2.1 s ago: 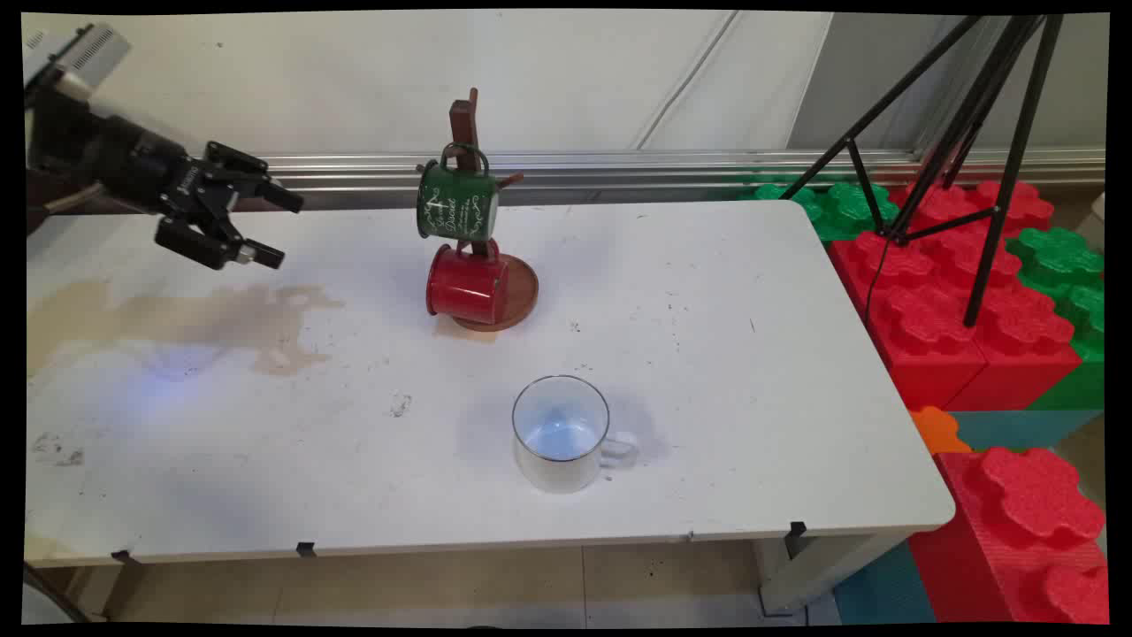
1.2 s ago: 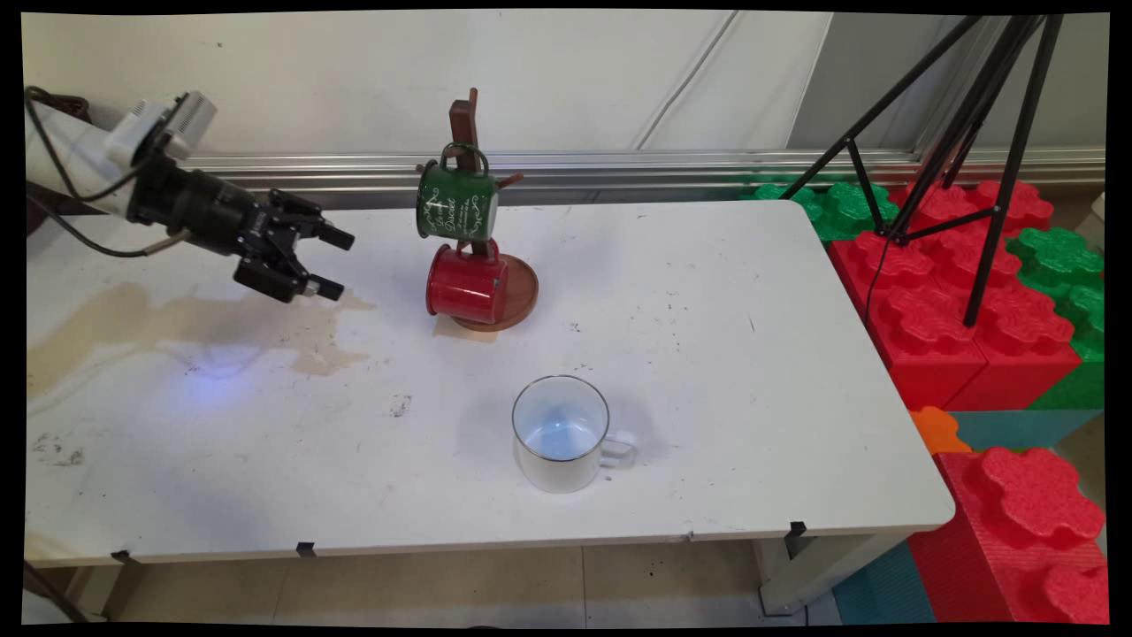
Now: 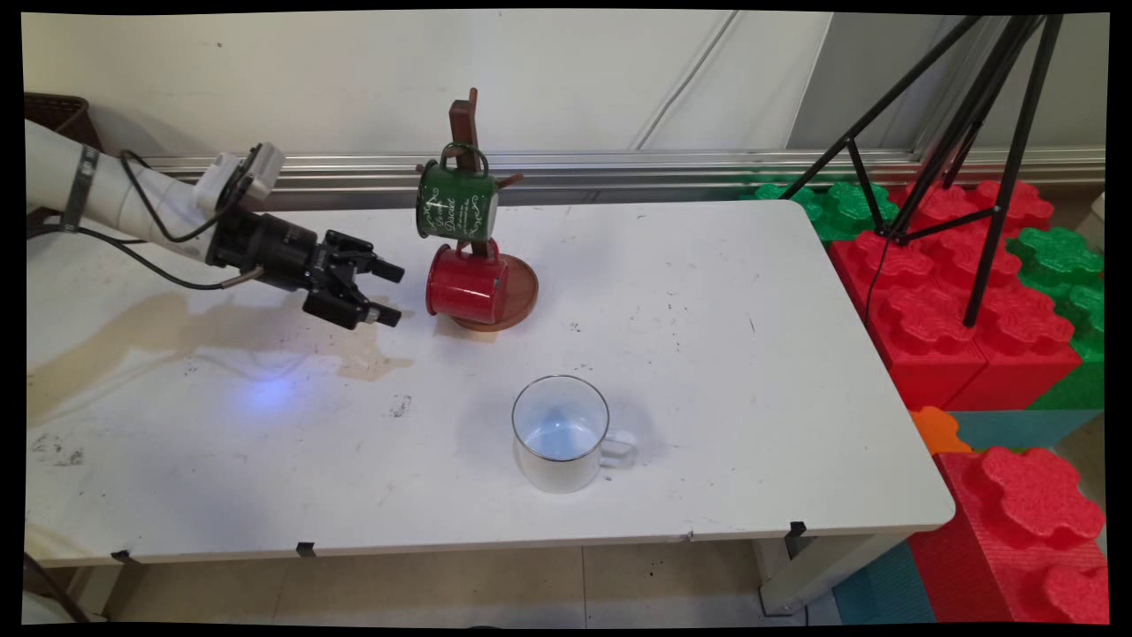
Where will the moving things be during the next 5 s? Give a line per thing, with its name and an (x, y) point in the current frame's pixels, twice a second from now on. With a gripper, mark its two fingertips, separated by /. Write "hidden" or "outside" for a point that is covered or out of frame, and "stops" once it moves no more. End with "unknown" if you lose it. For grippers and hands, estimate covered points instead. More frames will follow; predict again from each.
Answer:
black robot gripper: (398, 318)/(403, 276) (416, 319)/(417, 280) (433, 315)/(435, 281) (447, 309)/(447, 278) (453, 311)/(453, 280) (458, 313)/(457, 285) (462, 314)/(461, 291) (465, 310)/(465, 303) (463, 313)/(463, 306) (463, 314)/(463, 307) (453, 319)/(454, 312)

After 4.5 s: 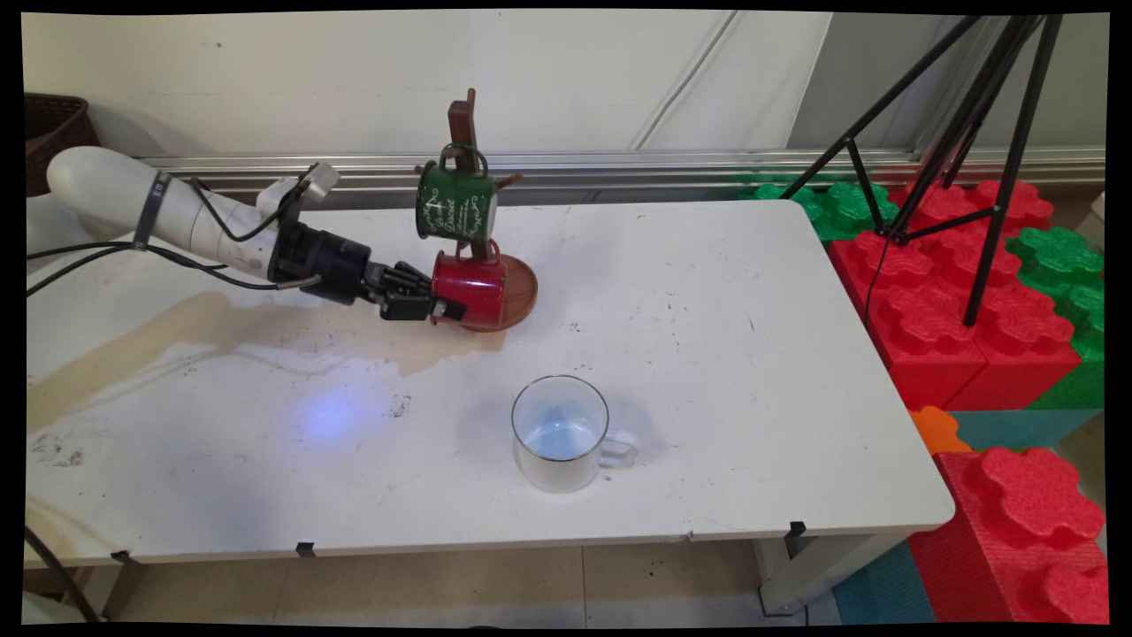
red mug: (469, 290) (461, 295) (454, 301) (433, 301) (390, 295) (342, 292) (306, 294) (284, 294) (276, 299) (277, 308) (278, 317)
black robot gripper: (463, 313)/(463, 306) (454, 319)/(455, 312) (444, 325)/(446, 318) (422, 328)/(424, 321) (378, 322)/(380, 315) (325, 321)/(327, 314) (286, 325)/(288, 318) (261, 327)/(264, 321) (253, 332)/(256, 326) (253, 340)/(255, 334) (253, 348)/(255, 342)

